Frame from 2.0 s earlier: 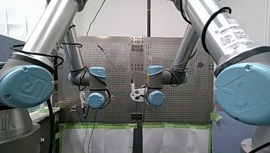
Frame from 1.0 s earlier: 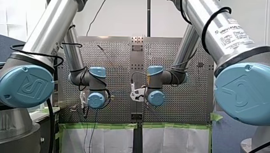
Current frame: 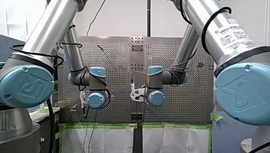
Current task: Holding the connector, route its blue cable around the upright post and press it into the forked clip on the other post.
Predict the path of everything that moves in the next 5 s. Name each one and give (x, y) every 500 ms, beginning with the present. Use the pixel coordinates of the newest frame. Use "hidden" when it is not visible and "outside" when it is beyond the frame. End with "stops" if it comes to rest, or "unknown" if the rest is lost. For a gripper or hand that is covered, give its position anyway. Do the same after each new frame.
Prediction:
blue cable with connector: (105, 110) (105, 110) (105, 110) (102, 109) (101, 108) (100, 104) (97, 97) (94, 89) (93, 86) (91, 83) (89, 79)
robot's left gripper: (106, 93) (106, 93) (106, 93) (104, 91) (104, 89) (104, 84) (101, 71) (98, 55) (94, 40) (93, 32) (92, 31)
robot's right gripper: (145, 90) (145, 90) (145, 90) (147, 98) (147, 104) (147, 96) (145, 81) (145, 63) (145, 45) (144, 35) (142, 38)

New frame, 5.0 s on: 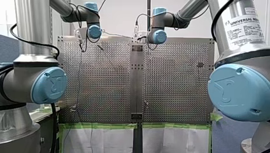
blue cable with connector: (89, 79) (86, 80) (84, 81) (84, 83) (85, 85) (86, 86) (88, 86) (89, 86) (91, 87) (93, 87) (95, 88)
robot's left gripper: (92, 31) (89, 34) (85, 41) (84, 45) (90, 51) (93, 54) (94, 57) (94, 57) (94, 60) stops
robot's right gripper: (142, 38) (141, 38) (140, 40) (142, 40) (142, 45) (143, 50) (141, 65) (137, 79) (136, 91) (136, 103) (137, 115)

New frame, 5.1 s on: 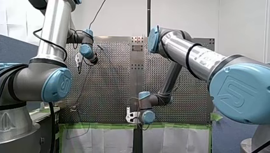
blue cable with connector: (95, 88) (97, 89) (99, 90) (99, 89) (99, 89) (100, 88) (100, 87) (101, 88) stops
robot's left gripper: (95, 61) (95, 61) (95, 62) (95, 62) (95, 62) (95, 62) (94, 63) (95, 63) (95, 63) (96, 66) (90, 65)
robot's right gripper: (138, 117) (143, 129) (149, 141) (150, 138) (155, 128) (159, 119) (163, 111) (169, 112) (171, 114) stops

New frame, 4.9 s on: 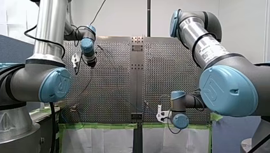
robot's left gripper: (92, 65) (86, 57) (84, 42) (87, 24) (92, 21) (96, 38) (95, 40) (95, 40) (93, 41) (94, 40) (103, 40)

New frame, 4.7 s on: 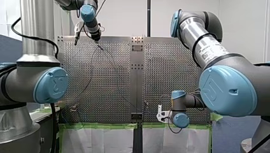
robot's left gripper: (97, 39) (106, 43) (111, 53) (111, 53) (111, 52) (110, 51) (109, 50) (109, 48) (110, 50) (112, 58) (114, 63)

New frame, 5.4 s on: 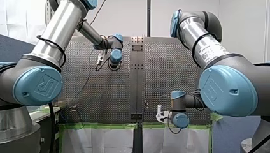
robot's left gripper: (114, 65) (117, 75) (118, 87) (118, 92) (122, 104) (125, 109) (127, 112) (132, 115) (135, 117) (134, 113) (131, 111)
robot's right gripper: (170, 115) (170, 115) (170, 115) (170, 115) (170, 115) (167, 114) (166, 113) (166, 114) (167, 113) (166, 112) (164, 112)

